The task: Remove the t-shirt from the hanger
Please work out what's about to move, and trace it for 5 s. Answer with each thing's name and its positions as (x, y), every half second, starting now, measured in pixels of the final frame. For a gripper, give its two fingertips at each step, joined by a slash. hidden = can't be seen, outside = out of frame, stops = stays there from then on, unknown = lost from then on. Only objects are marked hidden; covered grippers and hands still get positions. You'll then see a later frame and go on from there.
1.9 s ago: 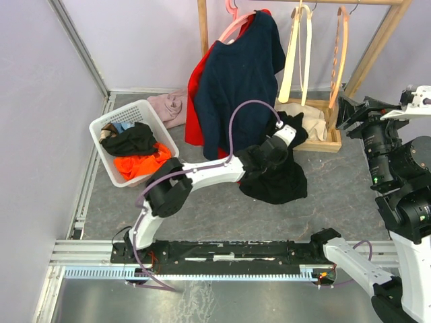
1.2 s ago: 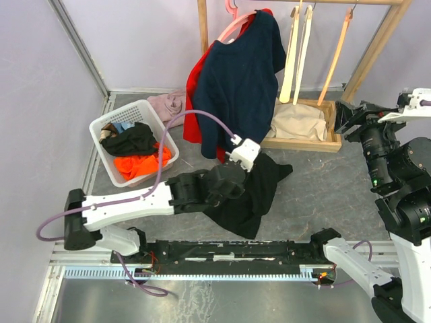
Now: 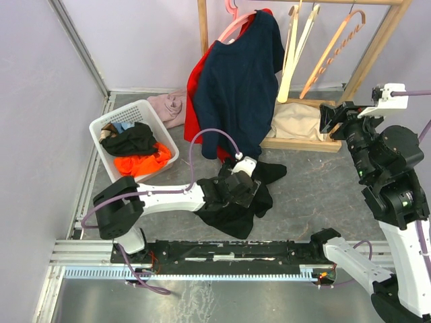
black t-shirt: (241, 196) (242, 197) (244, 197) (241, 198) (224, 189) (190, 155) (153, 125) (136, 124) (134, 141) stops
robot's left gripper: (229, 183)/(249, 194) (229, 192)/(248, 201) (233, 195)/(249, 202) (235, 203)/(236, 203) (219, 182)/(220, 183) (183, 158)/(184, 158) (143, 121)/(145, 121) (122, 117)/(123, 116) (130, 141)/(136, 138) (125, 138)/(143, 128) (136, 127)/(159, 118)
robot's right gripper: (322, 103)/(342, 104) (317, 104)/(337, 104) (318, 105)/(337, 105) (319, 106)/(339, 106) (320, 106)/(340, 106) (318, 106)/(337, 106) (314, 106)/(333, 105) (310, 106)/(329, 105) (305, 104)/(324, 104) (301, 103)/(319, 102) (297, 103)/(315, 101)

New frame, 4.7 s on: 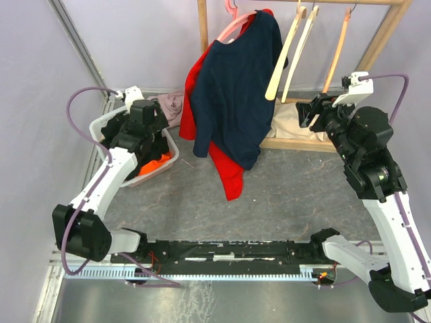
navy t-shirt: (238, 92) (238, 92) (238, 92) (238, 92) (238, 92) (238, 92) (238, 92) (238, 92) (239, 92) (241, 92) (248, 93)
pink hanger with metal hook: (240, 34) (240, 34) (240, 34) (240, 34) (240, 34) (240, 34) (240, 34) (240, 34) (241, 34) (242, 34) (253, 35)
light wooden hanger: (286, 51) (286, 51) (286, 51) (286, 51) (286, 51) (295, 51) (294, 49) (292, 47) (292, 46) (291, 46) (297, 48)
cream hanger: (300, 50) (300, 50) (300, 50) (300, 50) (300, 50) (305, 50) (306, 49) stops
orange wavy hanger: (338, 52) (339, 52) (340, 52) (341, 52) (342, 52) (342, 52) (342, 51) (342, 49) (344, 48) stops
robot's left gripper: (136, 127)/(158, 118) (143, 119)/(168, 111) (162, 106)/(188, 103) (179, 104)/(205, 105) (184, 98)/(210, 101) (195, 73)/(223, 80) (203, 69)/(229, 75) (197, 69)/(224, 73) (197, 71)/(224, 75) (209, 73)/(231, 77) (229, 70)/(231, 70)
robot's right gripper: (299, 102)/(317, 101) (291, 98)/(307, 97) (291, 76)/(306, 73) (254, 54)/(267, 51) (255, 53)/(271, 53) (269, 62)/(286, 65) (282, 61)/(301, 64) (282, 63)/(300, 65) (282, 62)/(301, 65) (283, 62)/(301, 65) (287, 63)/(306, 65)

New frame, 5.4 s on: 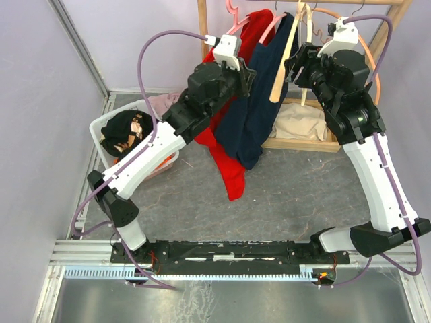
navy t-shirt: (257, 99) (263, 102) (268, 104) (269, 104) (272, 102) (276, 101) (280, 100) (280, 99) (286, 104) (289, 115) (290, 127)
pink hanger with metal hook: (271, 36) (279, 37) (280, 36) (281, 36) (282, 36) (286, 36) (287, 36) (285, 34) (294, 37) (298, 49) (299, 63)
light wooden hanger: (288, 50) (292, 50) (292, 48) (291, 47) (294, 46) (297, 47) (298, 47) (296, 46) stops
robot's left gripper: (253, 72)/(256, 73) (275, 83)/(287, 88) (277, 102)/(288, 108) (280, 99)/(292, 105) (287, 101)/(298, 108) (292, 100)/(303, 107) (276, 111)/(287, 118) (255, 106)/(269, 111) (248, 97)/(266, 103) (256, 70)/(277, 78) (273, 70)/(292, 77)
robot's right gripper: (288, 61)/(307, 63) (287, 56)/(305, 58) (284, 42)/(301, 44) (276, 42)/(293, 44) (276, 48)/(290, 49) (287, 49)/(291, 50) (291, 46)/(294, 46) (287, 43)/(290, 43) (298, 50)/(301, 49) (311, 82)/(314, 82) (310, 92)/(313, 92)

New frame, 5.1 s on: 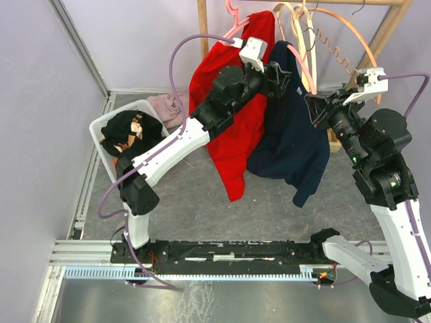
navy t-shirt: (291, 130) (292, 131) (292, 132) (287, 130) (286, 127) (287, 120) (290, 116) (290, 114) (290, 119) (288, 135) (290, 136)
pink hanger with metal hook: (299, 67) (300, 69) (300, 70) (294, 75) (292, 73) (298, 65) (305, 61) (307, 59) (306, 65) (303, 80) (305, 80)
robot's left gripper: (272, 67)/(291, 73) (272, 60)/(291, 65) (283, 62)/(283, 62) (287, 76)/(287, 76) (282, 81)/(282, 81) (292, 71)/(292, 71) (305, 69)/(305, 69) (305, 74)/(305, 74) (328, 111)/(336, 130) (291, 91)/(308, 106) (279, 82)/(304, 92)
robot's right gripper: (309, 95)/(311, 94) (311, 97)/(314, 97) (310, 100)/(312, 99) (302, 99)/(305, 99) (302, 96)/(304, 96) (305, 90)/(307, 90) (311, 86)/(314, 86) (312, 85)/(315, 85) (309, 93)/(312, 93) (312, 106)/(314, 106) (315, 109)/(317, 109)

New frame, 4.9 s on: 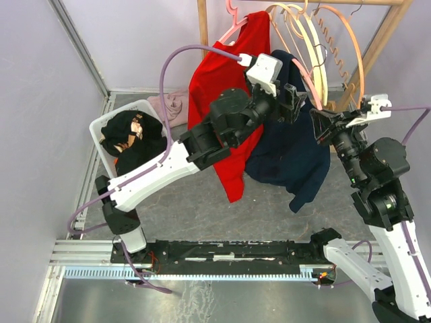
pink hanger with metal hook: (305, 80) (306, 83) (309, 84) (312, 86) (307, 82) (308, 77) (305, 82) (309, 80) (312, 83) (311, 82) (306, 84)
robot's left gripper: (280, 82)/(305, 93) (267, 78)/(291, 84) (270, 71)/(293, 77) (280, 75)/(294, 79) (287, 59)/(287, 59) (293, 53)/(293, 53) (296, 53)/(296, 53) (309, 67)/(309, 67) (310, 80)/(310, 80) (316, 92)/(316, 92) (292, 83)/(312, 97)
robot's right gripper: (314, 109)/(317, 108) (316, 112)/(319, 112) (319, 114)/(322, 114) (321, 116)/(323, 116) (317, 114)/(320, 114) (317, 110)/(320, 110) (312, 116)/(314, 115) (310, 112)/(313, 112) (313, 114)/(316, 113) (313, 105)/(316, 105) (309, 110)/(312, 110)

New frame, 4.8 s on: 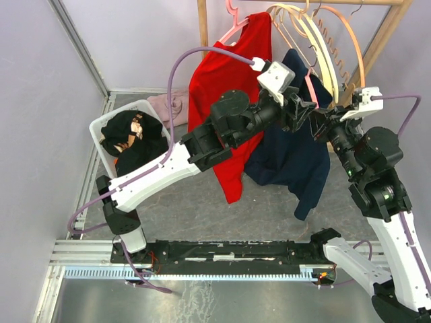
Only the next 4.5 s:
navy t-shirt: (292, 140) (290, 141) (290, 143) (290, 145) (287, 147) (280, 142) (275, 137) (274, 136) (271, 138) (268, 142)
pink hanger with metal hook: (309, 82) (300, 87) (298, 89) (297, 90) (293, 94) (283, 92) (277, 87) (277, 89) (278, 92) (279, 98)
red shirt: (230, 100) (230, 100) (230, 100) (230, 100) (230, 100) (225, 101) (221, 103) stops
light wooden hanger: (304, 42) (295, 45) stops
robot's left gripper: (298, 89)/(315, 102) (284, 72)/(306, 86) (297, 76)/(313, 89) (303, 77)/(304, 78) (297, 77)/(297, 77) (272, 60)/(272, 60) (270, 56)/(270, 56) (268, 55)/(268, 55) (267, 52)/(267, 52) (271, 62)/(271, 62)
robot's right gripper: (311, 108)/(314, 108) (305, 114)/(308, 113) (305, 116)/(307, 115) (302, 117)/(305, 116) (300, 116)/(311, 113) (304, 131)/(319, 127) (298, 149)/(311, 147) (300, 162)/(300, 162) (298, 171)/(298, 171) (300, 164)/(310, 164)

